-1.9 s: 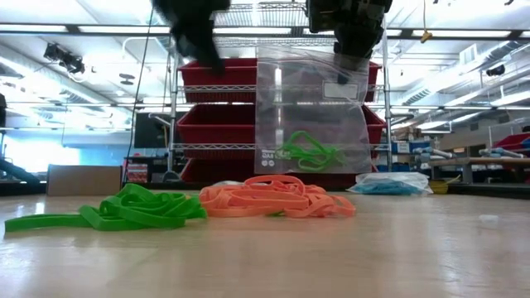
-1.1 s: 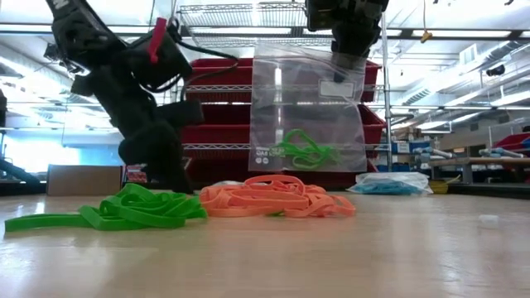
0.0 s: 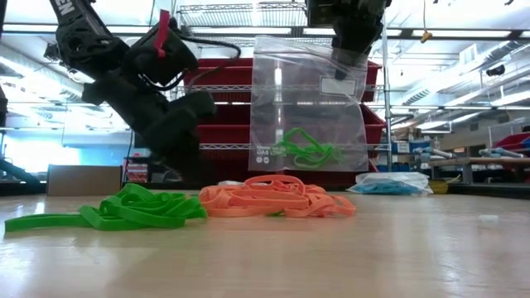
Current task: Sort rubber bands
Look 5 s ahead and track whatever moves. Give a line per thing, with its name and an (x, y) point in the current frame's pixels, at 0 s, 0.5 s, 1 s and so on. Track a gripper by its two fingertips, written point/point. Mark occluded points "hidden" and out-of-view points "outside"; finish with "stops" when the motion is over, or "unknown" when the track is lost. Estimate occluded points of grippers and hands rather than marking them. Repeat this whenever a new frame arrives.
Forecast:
clear zipper bag: (309, 106) (306, 104) (305, 104) (302, 102) (298, 100) (300, 102) (299, 104) (295, 99) (301, 98) (298, 95) (296, 92)
green rubber band: hidden hidden hidden hidden (298, 28) (300, 36) (296, 46) (296, 40) (303, 25) (310, 22) (312, 15)
robot's left gripper: (216, 192)/(217, 191) (203, 211)/(202, 215) (230, 172)/(230, 172) outside (307, 20)/(307, 20) (315, 35)/(315, 35) (314, 36)/(314, 36) (309, 36)/(309, 36) (313, 21)/(313, 21) (314, 12)/(314, 12) (320, 0)/(320, 0)
robot's right gripper: (339, 79)/(339, 79) (337, 79)/(337, 79) (337, 79)/(337, 79) (332, 77)/(332, 77) (330, 75)/(330, 75) (329, 75)/(329, 75) (329, 74)/(329, 74) (323, 63)/(323, 63) (330, 55)/(330, 55) stops

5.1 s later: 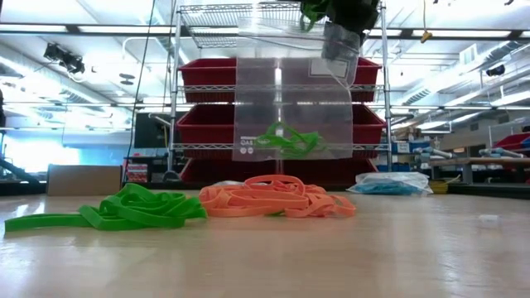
clear zipper bag: (296, 91) (295, 88) (295, 83) (292, 77) (294, 74) (295, 74) (293, 74) (297, 77) (298, 78) (293, 76) (290, 74)
green rubber band: (313, 14) (313, 14) (310, 12) hidden hidden (286, 7) (279, 15) (295, 68) (306, 107) (303, 107) (299, 104)
robot's left gripper: outside outside outside outside outside outside outside (296, 13)/outside outside (203, 81)/(189, 62) (185, 187)/(177, 185)
robot's right gripper: (329, 58)/(329, 58) (329, 58)/(329, 58) (335, 52)/(335, 52) (334, 41)/(334, 41) (334, 39)/(334, 39) (335, 39)/(335, 39) (334, 39)/(334, 39) (334, 39)/(334, 39) (334, 44)/(334, 44) (333, 44)/(333, 44) (329, 41)/(329, 41)

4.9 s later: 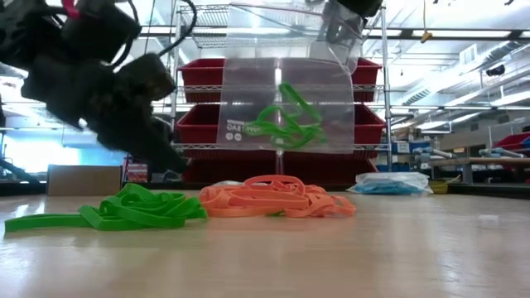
clear zipper bag: (290, 74) (288, 74) (287, 73) (285, 71) (280, 68) (281, 71) (285, 73) stops
green rubber band: (300, 104) (298, 104) (296, 106) (294, 105) (289, 103) (286, 108) (289, 112) stops
green rubber band: (184, 201) (184, 201) (184, 201) (205, 100) hidden (245, 212) (241, 214) (237, 216) stops
green rubber band: (139, 201) (139, 201) (139, 201) (139, 201) (139, 201) (139, 201) (139, 201) (139, 201) (135, 182) (124, 134) (104, 172)
green rubber band: (152, 207) (152, 207) (152, 207) (152, 207) (152, 207) (153, 207) (154, 207) (155, 207) (153, 190) (145, 147) (124, 184)
robot's left gripper: (188, 172)/(179, 167) (185, 208)/(178, 209) (191, 215)/(191, 215) (197, 28)/(197, 28) outside outside (207, 44)/(193, 30) (175, 218)/(155, 217) (184, 164)/(183, 164) (150, 113)/(149, 113) (126, 169)/(125, 169)

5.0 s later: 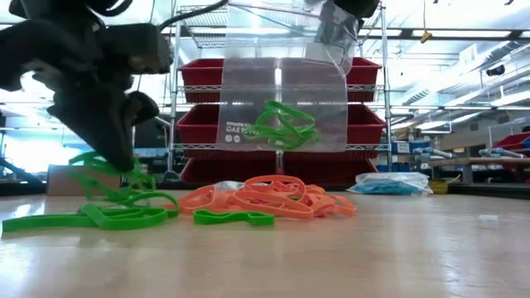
green rubber band: (104, 172) (91, 202) (93, 201) (96, 199) (96, 193) (89, 170) (104, 132) (119, 94) (134, 56) (163, 72) (186, 85)
green rubber band: (124, 184) (116, 203) (114, 201) (113, 200) (110, 196) (99, 185) (110, 148) (121, 110) (132, 73) (189, 135) hidden
robot's left gripper: (126, 169)/(125, 169) (137, 167)/(129, 166) (121, 176)/(113, 176) (87, 172)/(72, 174) (84, 209)/(72, 212) (76, 152)/(75, 152) outside (152, 28)/(152, 27) (150, 41)/(150, 40) (154, 61)/(154, 61) (161, 69)/(161, 69)

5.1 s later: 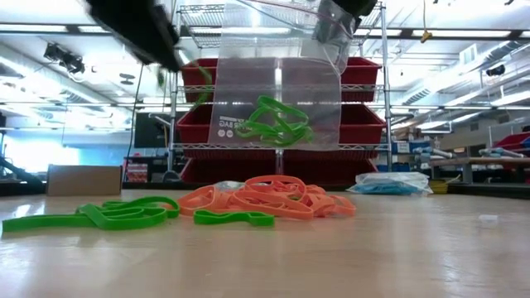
clear zipper bag: (279, 71) (277, 69) (270, 66) (274, 69) (283, 75) (296, 83) (301, 83) (296, 82) (286, 84) (275, 85) (268, 86)
green rubber band: (283, 110) (282, 108) (273, 105) (276, 110) (285, 119) (298, 128) (306, 129) (301, 128) (289, 131) (277, 133) (268, 136)
green rubber band: (185, 86) (213, 17) hidden (289, 19) (287, 62) (287, 135) (293, 137) (288, 136) (276, 139) (265, 142) (257, 144)
robot's left gripper: (173, 67)/(173, 67) outside outside (286, 1)/(286, 1) outside (237, 107)/(230, 106) (239, 153)/(234, 154) (250, 208)/(245, 208) (223, 176)/(223, 176) outside (282, 39)/(282, 39)
robot's right gripper: (320, 40)/(320, 40) (321, 41)/(321, 41) (312, 36)/(312, 36) (311, 38)/(311, 38) (315, 44)/(315, 44) (328, 50)/(328, 50) (330, 49)/(330, 49) (330, 48)/(330, 48) (345, 84)/(345, 84) (315, 63)/(315, 63) (311, 58)/(311, 58)

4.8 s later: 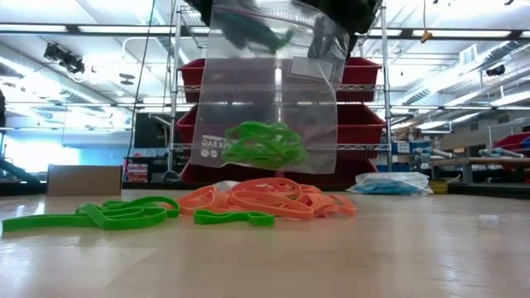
clear zipper bag: (269, 86) (267, 86) (273, 92) (281, 100) (272, 94) (269, 93) (278, 101) (278, 100) (296, 93) (296, 90) (293, 89)
green rubber band: (270, 135) (266, 136) (276, 142) (287, 151) (273, 149) (268, 148) (285, 153) (281, 143) (299, 123) (299, 120) (291, 118)
green rubber band: (258, 143) (256, 144) (267, 149) (280, 156) (267, 154) (262, 153) (280, 157) (277, 146) (296, 126) (295, 123) (288, 121)
green rubber band: (272, 41) (286, 21) (287, 30) (279, 55) (269, 131) (265, 149) (283, 154) (280, 144) (298, 124) (298, 121) (290, 119)
robot's left gripper: (276, 39)/(276, 39) outside (296, 27)/(296, 27) (283, 54)/(282, 54) (282, 6)/outside (187, 94)/(168, 89) (230, 128)/(214, 116) (274, 179)/(267, 173) (277, 190)/(275, 186) (284, 182)/(281, 179) (288, 211)/(285, 211)
robot's right gripper: (311, 57)/(311, 57) (309, 61)/(309, 61) (304, 59)/(304, 59) (303, 60)/(303, 60) (303, 61)/(303, 61) (301, 63)/(301, 63) (300, 61)/(300, 61) (294, 71)/(294, 71) (299, 49)/(299, 49) stops

